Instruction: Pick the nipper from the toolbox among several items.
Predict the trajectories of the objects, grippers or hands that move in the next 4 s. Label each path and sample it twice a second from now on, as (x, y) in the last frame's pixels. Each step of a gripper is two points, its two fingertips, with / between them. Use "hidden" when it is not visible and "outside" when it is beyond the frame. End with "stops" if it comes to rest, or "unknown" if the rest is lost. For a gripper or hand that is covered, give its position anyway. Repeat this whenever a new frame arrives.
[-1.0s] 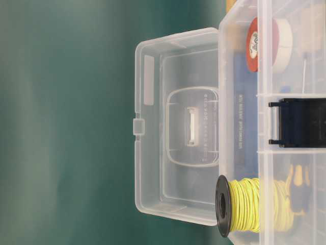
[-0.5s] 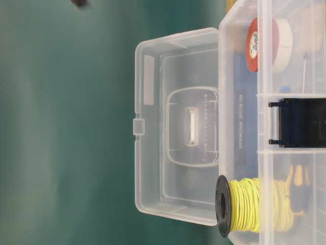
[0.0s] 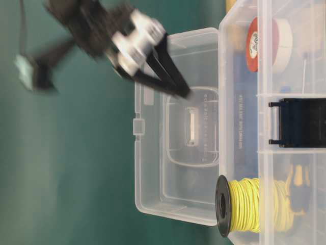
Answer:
blue-handled pliers: (291, 132) (291, 132) (291, 132) (235, 124) (182, 115) (195, 112) hidden hidden hidden
black robot gripper: (188, 95)/(177, 95) (277, 121)/(260, 118) (287, 130)/(279, 128) (232, 122)/(227, 121) (178, 111)/(173, 111) (203, 102)/(193, 107) (239, 95)/(220, 104) (275, 87)/(247, 101) outside

